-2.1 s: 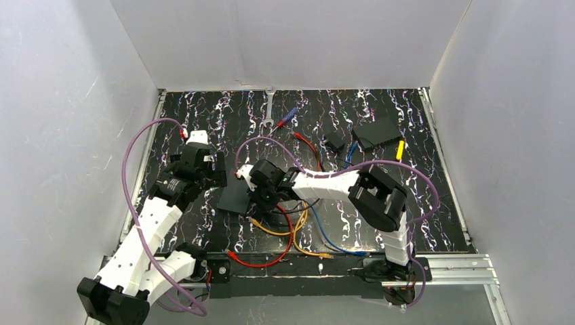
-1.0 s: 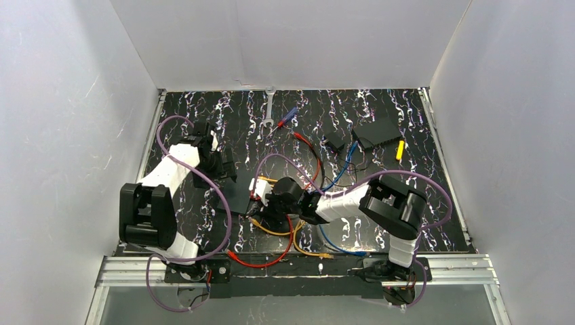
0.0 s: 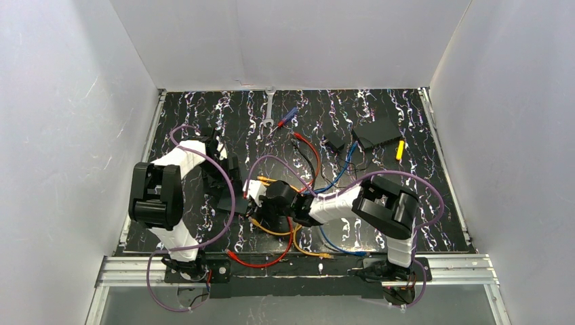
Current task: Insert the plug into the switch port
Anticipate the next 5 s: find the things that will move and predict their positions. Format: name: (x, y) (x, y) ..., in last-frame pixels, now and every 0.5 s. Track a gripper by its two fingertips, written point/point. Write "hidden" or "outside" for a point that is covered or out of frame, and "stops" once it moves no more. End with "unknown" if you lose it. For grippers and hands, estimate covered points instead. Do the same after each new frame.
red ethernet cable: (263, 236) (263, 236) (263, 236) (264, 233) (265, 227) (266, 224) (268, 222) stops
yellow ethernet cable: (294, 220) (294, 220) (294, 220) (293, 217) (293, 212) stops
yellow ethernet cable: (280, 207) (280, 207) (280, 207) (280, 204) (280, 198) (282, 196) stops
right gripper: (250, 217)/(247, 210) (249, 217)/(246, 210) (249, 217)/(246, 209) (249, 212)/(245, 205) (249, 205)/(245, 197) (252, 202)/(249, 195) (255, 201)/(253, 193) (258, 200)/(256, 192) stops

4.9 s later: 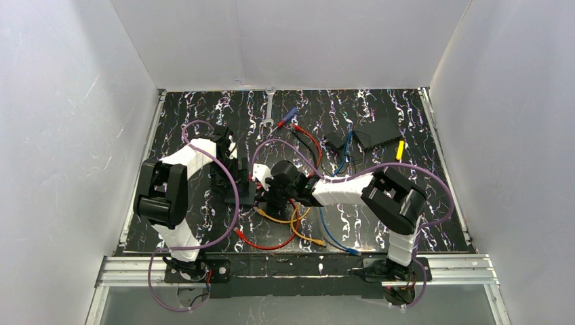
black power adapter: (334, 141) (334, 141) (334, 141) (334, 141) (334, 141) hidden hidden (334, 141) (334, 141) (334, 138) (329, 107)
left gripper: (225, 192)/(244, 180) (225, 192)/(244, 180) (225, 192)/(244, 180) (225, 192)/(244, 180) (225, 192)/(243, 180) (225, 187)/(240, 176) (231, 183)/(228, 152) (234, 189)/(233, 156) (234, 189)/(233, 157) (234, 189)/(234, 157) (239, 186)/(237, 154)
right gripper: (261, 203)/(259, 195) (261, 202)/(259, 195) (260, 202)/(258, 195) (259, 201)/(257, 194) (271, 198)/(263, 185) (303, 173)/(293, 153) (328, 169)/(318, 148) (335, 156)/(324, 138) (336, 157)/(325, 139) (339, 150)/(327, 133) (334, 120)/(323, 100)

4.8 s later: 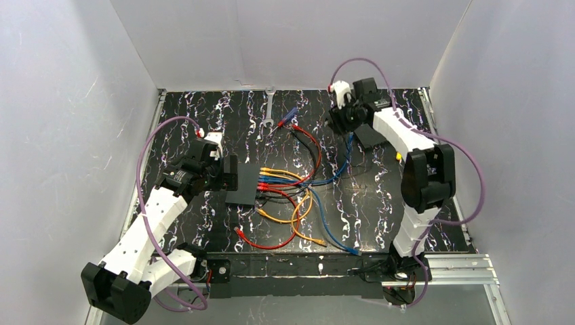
black power adapter: (335, 122) (317, 77) (299, 83) (296, 91) (300, 96) (304, 97) (276, 113) hidden hidden hidden hidden
left gripper: (234, 189)/(234, 157) (249, 180)/(245, 148) (284, 176)/(276, 146) (308, 174)/(303, 150) (306, 164)/(305, 146) (288, 140)/(289, 126) (247, 132)/(253, 127) (204, 155)/(206, 141) (162, 180)/(159, 154) (166, 180)/(162, 156) (177, 180)/(173, 160)
right gripper: (341, 133)/(329, 115) (321, 94)/(312, 70) (303, 102)/(295, 77) (301, 110)/(292, 85) (304, 115)/(297, 90) (307, 116)/(300, 90) (280, 130)/(272, 106) (247, 158)/(240, 137) (213, 187)/(209, 170) (220, 186)/(215, 171) (232, 185)/(225, 173)

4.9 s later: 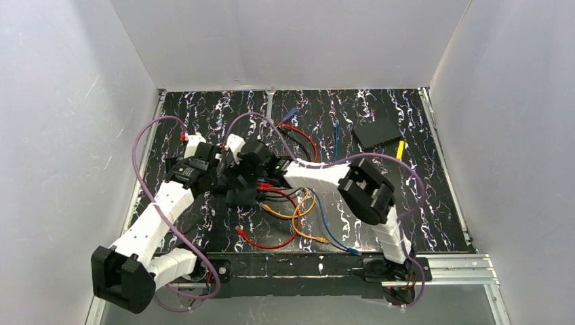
black network switch: (243, 184) (243, 184) (243, 184) (243, 184) (243, 184) (243, 184) (243, 184) (243, 184) (246, 184) (282, 179) (302, 176)
red ethernet cable: (269, 220) (269, 220) (269, 220) (269, 220) (269, 220) (269, 220) (269, 220) (269, 220) (271, 219) (316, 205) (342, 198)
red ethernet cable: (293, 159) (293, 159) (293, 159) (293, 159) (293, 159) (293, 159) (293, 159) (293, 159) (294, 158) (316, 148) (329, 143)
yellow ethernet cable: (295, 208) (295, 208) (295, 208) (295, 208) (295, 208) (295, 208) (295, 208) (295, 208) (297, 207) (335, 188) (356, 177)
yellow ethernet cable: (288, 193) (288, 193) (288, 193) (288, 193) (288, 193) (288, 193) (288, 193) (288, 193) (291, 192) (323, 179) (341, 171)
blue ethernet cable: (313, 215) (313, 215) (313, 215) (313, 215) (313, 215) (313, 215) (313, 215) (313, 215) (315, 214) (350, 194) (372, 178)
blue ethernet cable: (305, 160) (305, 160) (305, 160) (305, 160) (305, 160) (305, 160) (305, 160) (305, 160) (307, 159) (324, 141) (333, 132)
black ethernet cable: (287, 164) (287, 164) (287, 164) (287, 164) (287, 164) (287, 164) (287, 164) (287, 164) (289, 164) (314, 154) (328, 149)
left gripper: (172, 180)/(168, 160) (215, 186)/(211, 161) (230, 188)/(226, 162) (227, 185)/(224, 161) (222, 182)/(221, 159) (218, 179)/(217, 158) (229, 185)/(225, 160) (244, 189)/(237, 162) (251, 188)/(244, 163) (290, 187)/(281, 159) (292, 179)/(284, 152)
right gripper: (230, 184)/(224, 172) (243, 189)/(236, 178) (240, 194)/(233, 184) (236, 180)/(230, 171) (235, 168)/(228, 159) (243, 172)/(238, 156) (266, 170)/(262, 149) (291, 180)/(286, 161) (314, 183)/(311, 163) (321, 184)/(320, 165) (324, 185)/(323, 166)

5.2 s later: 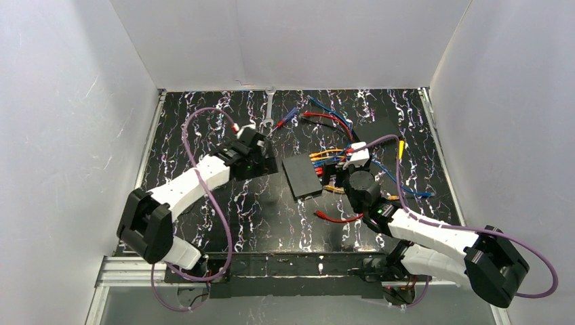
black power adapter: hidden (218, 172) (219, 164) (221, 147) stops
left gripper: (275, 171)/(269, 146) (225, 182)/(232, 156) (218, 180)/(232, 164) (220, 165)/(237, 146) (213, 163)/(228, 143) (190, 188)/(213, 169) (189, 201)/(210, 183) (196, 204)/(215, 186) (199, 201)/(223, 178) (196, 208)/(214, 187) (222, 205)/(241, 187)

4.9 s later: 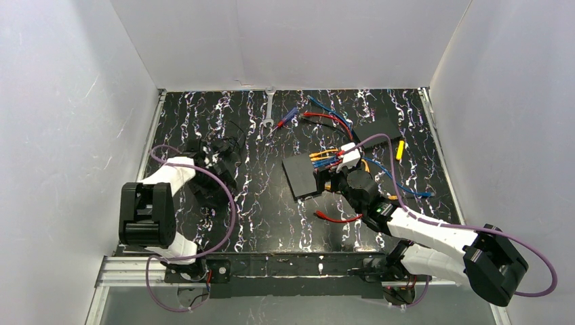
left gripper: (213, 208)/(234, 186) (239, 192)/(257, 182) (243, 181)/(260, 173) (229, 189)/(227, 161) (222, 195)/(216, 162) (221, 193)/(214, 162) (221, 193)/(215, 161) (225, 193)/(220, 161) (235, 193)/(244, 165) (240, 199)/(255, 182) (249, 207)/(268, 195)
right gripper: (319, 190)/(316, 171) (313, 195)/(309, 174) (303, 200)/(299, 179) (265, 226)/(259, 206) (246, 239)/(242, 222) (242, 240)/(239, 226) (256, 236)/(251, 223) (280, 225)/(273, 213) (284, 201)/(276, 187) (291, 198)/(281, 177) (311, 189)/(303, 165)

